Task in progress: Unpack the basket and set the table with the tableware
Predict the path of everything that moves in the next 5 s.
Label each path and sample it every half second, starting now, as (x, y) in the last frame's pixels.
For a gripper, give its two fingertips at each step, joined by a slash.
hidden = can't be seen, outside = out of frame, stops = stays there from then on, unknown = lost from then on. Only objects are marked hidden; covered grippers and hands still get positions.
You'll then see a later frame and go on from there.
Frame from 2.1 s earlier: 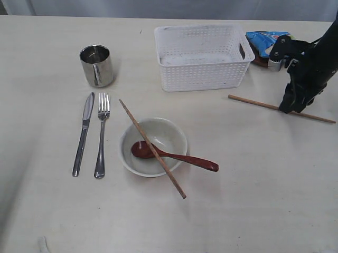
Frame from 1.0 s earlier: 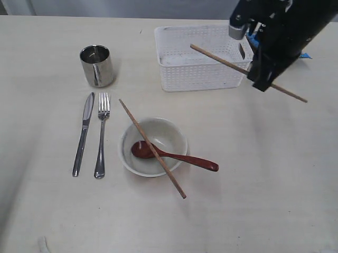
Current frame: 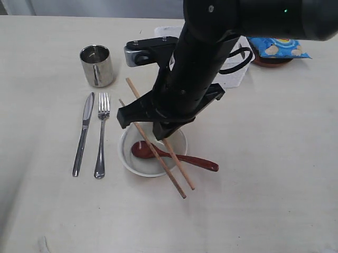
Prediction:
wooden chopstick: (160, 134) (164, 132) (160, 139) (159, 139) (158, 140) stops
robot's right gripper: (158, 133)/(161, 132) (160, 131)/(163, 130) (157, 138)/(160, 137) (157, 139)/(160, 138) (156, 140)/(159, 138) (156, 140)/(160, 139) (156, 140)/(159, 139) (150, 138)/(165, 132) (135, 145)/(137, 144) (139, 151)/(139, 151) (147, 150)/(147, 150)

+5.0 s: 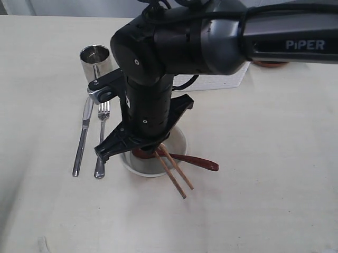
white plastic basket: (203, 57) (203, 57) (203, 57) (203, 57) (203, 57) (203, 57) (204, 56) (205, 54) (206, 52) (242, 52) (286, 52)
robot's right gripper: (147, 150)/(147, 150) (146, 152)/(146, 152) (149, 150)/(149, 150) (148, 147)/(148, 147) (222, 46)/(222, 46) outside (203, 32)/(216, 22) (209, 71)/(213, 57) (201, 71)/(201, 66) outside outside

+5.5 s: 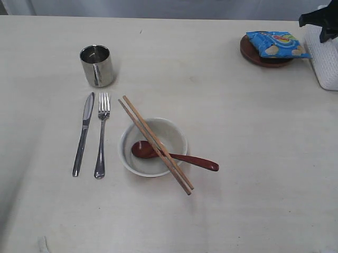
white plastic basket: (330, 53) (316, 46) (312, 44) (315, 45) (311, 42) (293, 40) (260, 43) (235, 49) (237, 56) (245, 60) (245, 61)
blue bag of chips: (277, 45) (262, 43) (254, 42) (253, 43) (249, 44) (232, 45) (197, 50) (168, 56) (159, 59) stops
brown round plate: (268, 50) (259, 47) (256, 46) (255, 47) (251, 47) (234, 49) (199, 53) (170, 59) (162, 62) stops
robot's right gripper: (320, 40)/(321, 40) (288, 30)/(289, 30) (291, 9)/(292, 9) (298, 28)/(299, 28) (282, 34)/(283, 34) (266, 33)/(267, 33) (228, 37)/(228, 37) (196, 47)/(196, 46) (202, 43)/(203, 43) (211, 47)/(212, 47) (210, 48)/(211, 48)

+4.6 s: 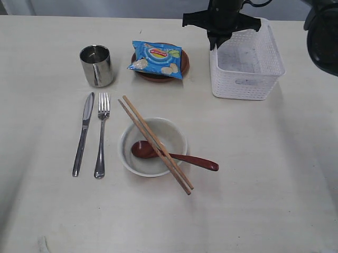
robot's right gripper: (211, 47)/(212, 47) (208, 48)/(209, 48) (204, 48)/(208, 48) (200, 32)/(220, 32) (228, 4)/(228, 4) outside outside outside outside outside outside

